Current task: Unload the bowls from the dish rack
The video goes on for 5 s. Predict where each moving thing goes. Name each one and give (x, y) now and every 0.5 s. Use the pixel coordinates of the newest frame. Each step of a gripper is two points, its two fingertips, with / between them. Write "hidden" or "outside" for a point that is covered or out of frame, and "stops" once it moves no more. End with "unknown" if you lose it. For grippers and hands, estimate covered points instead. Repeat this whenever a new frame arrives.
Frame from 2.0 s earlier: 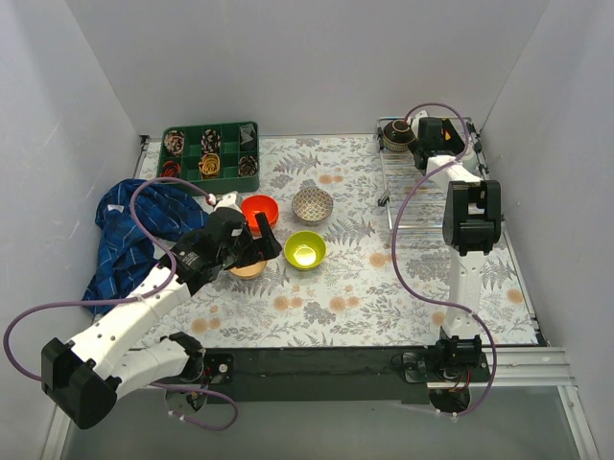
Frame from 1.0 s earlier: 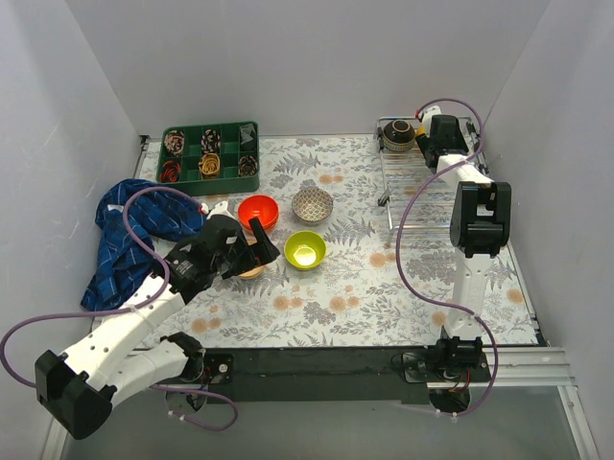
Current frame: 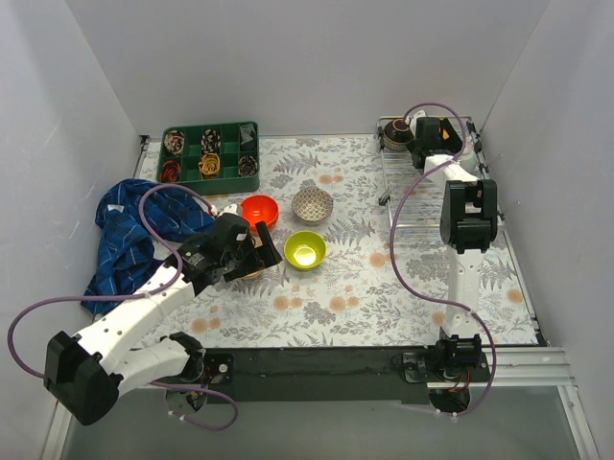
pale green bowl: (463, 158) (461, 158) (452, 162) hidden (433, 192) (403, 190) (373, 197) (342, 205) (340, 212) (320, 216) (316, 189)
robot's left gripper: (248, 269)/(280, 257) (250, 266)/(281, 255) (251, 257)/(282, 246) (250, 251)/(281, 241) (267, 243)/(296, 238) (293, 223)/(320, 221) (311, 216)/(335, 213) (323, 213)/(340, 207) (334, 214)/(335, 214) (308, 221)/(309, 221) (299, 189)/(302, 189)
robot's right gripper: (438, 162)/(462, 147) (438, 161)/(456, 149) (432, 173)/(451, 161) (424, 175)/(448, 168) (418, 176)/(444, 176) (391, 176)/(413, 178) (361, 190)/(372, 196) (354, 190)/(361, 195) (352, 196)/(358, 203) (353, 202)/(364, 207) (369, 208)/(392, 210)

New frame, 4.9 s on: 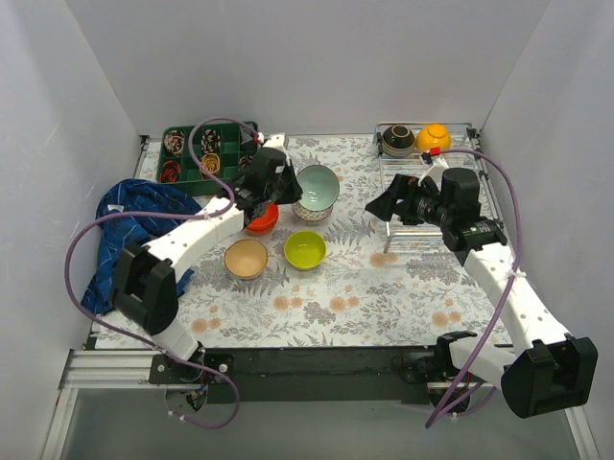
pale green bowl: (317, 188) (315, 196) (311, 202) stops
robot's left gripper: (298, 190)/(300, 190) (299, 200)/(301, 201) (291, 200)/(308, 200) (288, 193)/(311, 190) (272, 193)/(299, 185) (246, 214)/(277, 205) (242, 220)/(273, 209) (237, 224)/(268, 211) (234, 229)/(265, 215) (230, 228)/(261, 213) (229, 225)/(260, 211)
robot's right gripper: (367, 205)/(390, 207) (375, 214)/(401, 214) (377, 215)/(404, 215) (381, 207)/(410, 206) (403, 174)/(430, 184) (411, 141)/(428, 160) (404, 136)/(416, 155) (400, 134)/(410, 154) (402, 130)/(409, 154) (401, 132)/(406, 153) (402, 143)/(406, 163)

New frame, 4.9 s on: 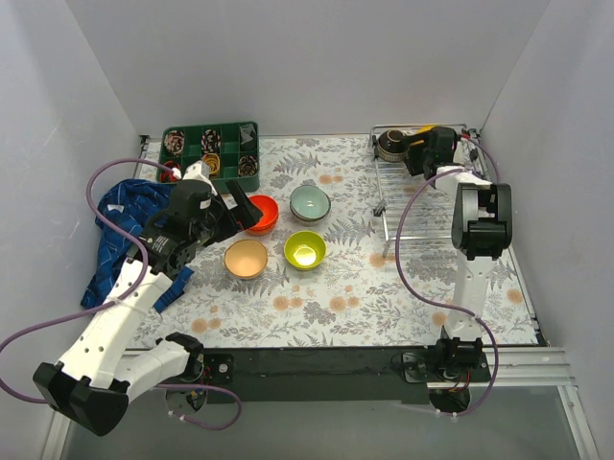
dark brown patterned bowl: (392, 146) (395, 159) (399, 179) (406, 192) (401, 197) (403, 198) (402, 198) (402, 199) (400, 200) (404, 203) (423, 198)
robot's left gripper: (229, 226)/(260, 212) (230, 223)/(261, 210) (229, 223)/(260, 212) (232, 226)/(263, 217) (234, 226)/(265, 217) (236, 226)/(267, 217) (238, 229)/(269, 219) (237, 228)/(267, 219) (236, 227)/(266, 219) (235, 228)/(266, 220) (235, 232)/(265, 224)
robot's right gripper: (401, 141)/(406, 161) (405, 152)/(411, 172) (409, 170)/(418, 189) (414, 184)/(424, 202) (410, 188)/(424, 206) (410, 191)/(422, 206) (409, 191)/(420, 206) (409, 188)/(419, 206) (409, 194)/(417, 207) (412, 194)/(422, 208) (427, 190)/(445, 200)

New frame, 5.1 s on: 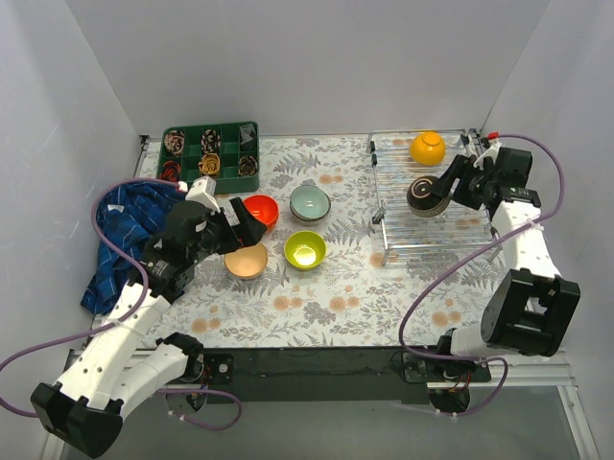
dark brown patterned bowl: (428, 196) (374, 205) hidden (309, 233) (306, 230) (300, 231) (295, 228) (281, 232) (264, 238) (252, 246) (248, 254)
robot's left gripper: (235, 233)/(265, 226) (247, 238)/(276, 229) (259, 237)/(287, 224) (267, 228)/(295, 214) (270, 235)/(298, 220) (276, 241)/(291, 233) (278, 237)/(281, 236) (255, 213)/(258, 212) (236, 231)/(239, 230) (232, 246)/(235, 246) (223, 255)/(236, 251)
robot's right gripper: (430, 187)/(449, 195) (371, 197)/(394, 185) (327, 245)/(340, 222) (303, 250)/(308, 230) (300, 247)/(296, 235) (299, 248)/(292, 238) (295, 251)/(285, 243) (301, 259)/(305, 238) (319, 258)/(340, 231) (336, 236)/(366, 219) (361, 218)/(393, 207)

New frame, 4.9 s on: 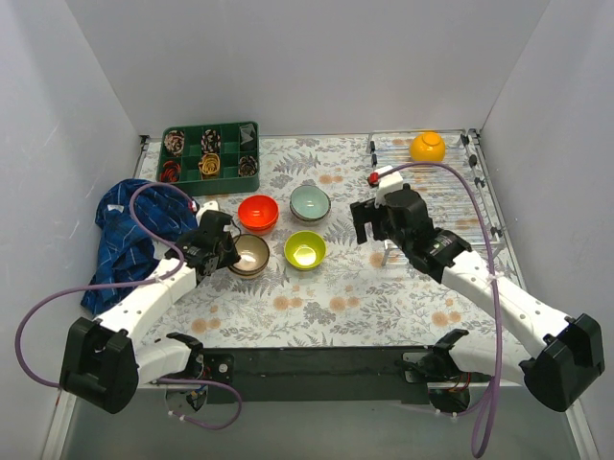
yellow-orange bowl: (427, 149) (427, 149) hidden (428, 148) (431, 146) (436, 148) (441, 155) hidden (381, 172) (313, 218) (300, 222)
robot's left gripper: (226, 256)/(233, 254) (215, 246)/(240, 236) (230, 243)/(255, 232) (225, 245)/(253, 232) (224, 252)/(254, 238) (223, 252)/(253, 238) (222, 249)/(252, 235) (224, 241)/(253, 229) (244, 227)/(272, 218) (273, 227)/(297, 220) (283, 229)/(294, 224)
robot's right gripper: (355, 222)/(387, 209) (385, 197)/(420, 189) (411, 164)/(442, 154) (405, 155)/(429, 139) (415, 155)/(435, 136) (421, 153)/(434, 139) (423, 163)/(438, 149) (419, 160)/(441, 150) (379, 167)/(401, 164) (319, 213)/(329, 213) (314, 214)/(319, 215)

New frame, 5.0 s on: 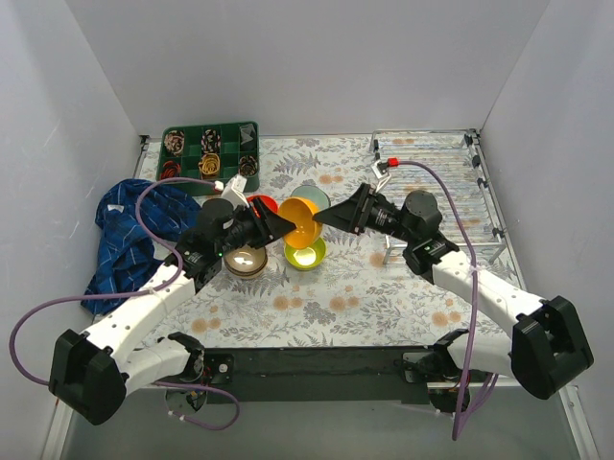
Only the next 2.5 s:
yellow-orange bowl: (299, 222) (288, 227) (293, 236) (298, 247) stops
robot's left gripper: (287, 227)/(293, 224) (276, 234)/(278, 233) (285, 243)/(287, 242) (283, 249)/(297, 249) (256, 224)/(291, 217) (170, 243)/(203, 230)
robot's right gripper: (314, 215)/(319, 216) (323, 220)/(337, 222) (354, 219)/(381, 219) (366, 222)/(395, 221) (374, 216)/(406, 213) (426, 220)/(466, 221)

